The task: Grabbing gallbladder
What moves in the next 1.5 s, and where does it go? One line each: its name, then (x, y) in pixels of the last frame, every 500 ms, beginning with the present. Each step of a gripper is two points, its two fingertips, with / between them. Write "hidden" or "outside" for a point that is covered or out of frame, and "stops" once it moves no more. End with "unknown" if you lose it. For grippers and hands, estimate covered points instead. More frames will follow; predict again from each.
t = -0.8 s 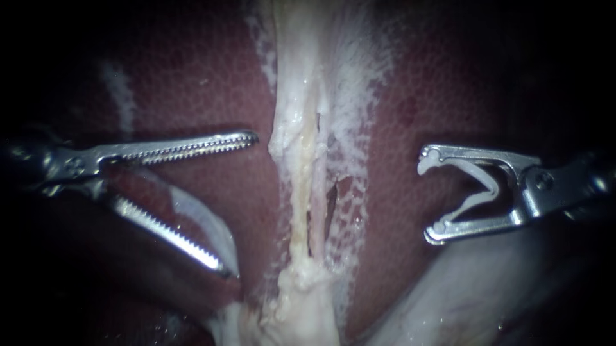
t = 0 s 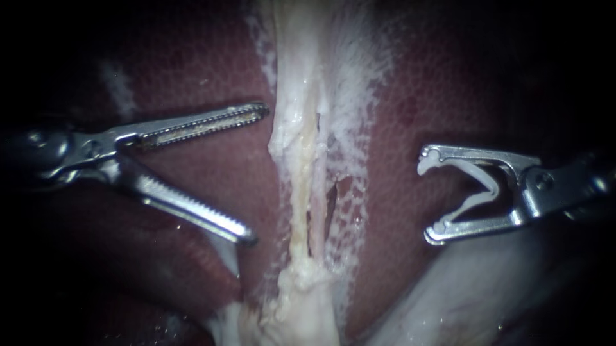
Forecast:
left gripper: (267, 111)/(255, 240) (266, 94)/(265, 209) (287, 112)/(294, 196) (297, 125)/(303, 149)

